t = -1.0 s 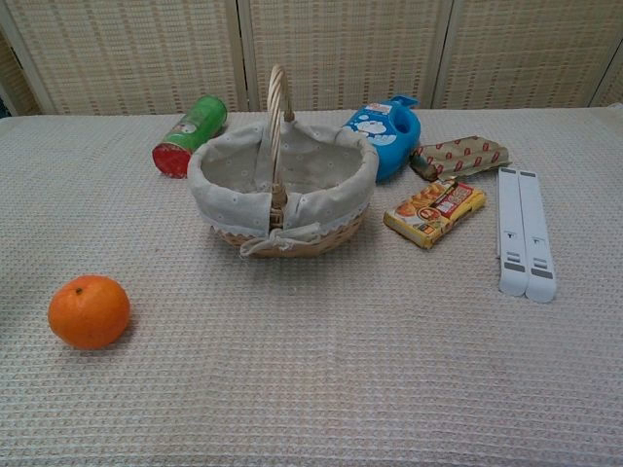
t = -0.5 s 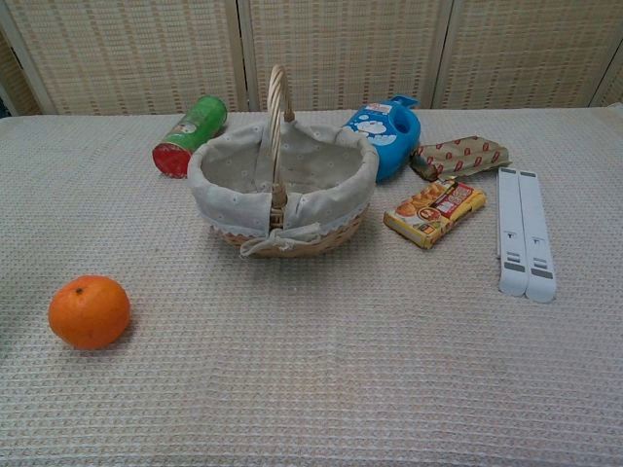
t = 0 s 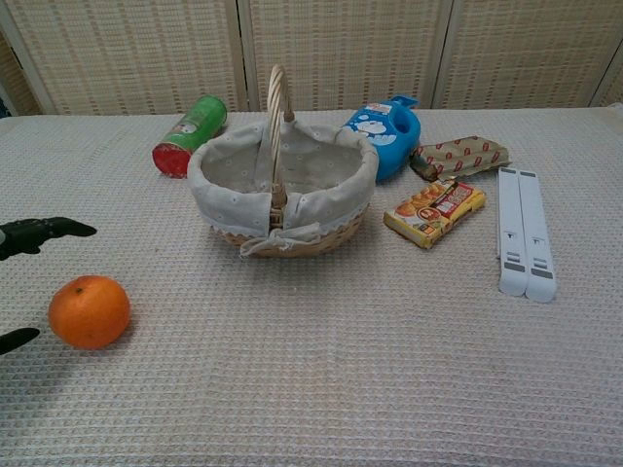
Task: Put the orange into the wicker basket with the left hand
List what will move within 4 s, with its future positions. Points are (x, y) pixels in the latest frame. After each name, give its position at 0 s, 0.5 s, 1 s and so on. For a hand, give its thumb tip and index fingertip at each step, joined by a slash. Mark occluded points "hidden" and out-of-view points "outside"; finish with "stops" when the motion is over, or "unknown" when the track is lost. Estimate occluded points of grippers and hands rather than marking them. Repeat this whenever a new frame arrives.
orange: (90, 311) (90, 311) (92, 303) (84, 159) (201, 122) (241, 136) (228, 151) (255, 196) (272, 201)
left robot hand: (38, 332)/(95, 232) (92, 353)/(139, 262) (104, 338)/(135, 279) (106, 193)/(124, 137) (215, 154)/(234, 102) (252, 170)/(276, 96) (228, 173)/(257, 93) (207, 175)/(238, 92) (103, 152)/(149, 103)

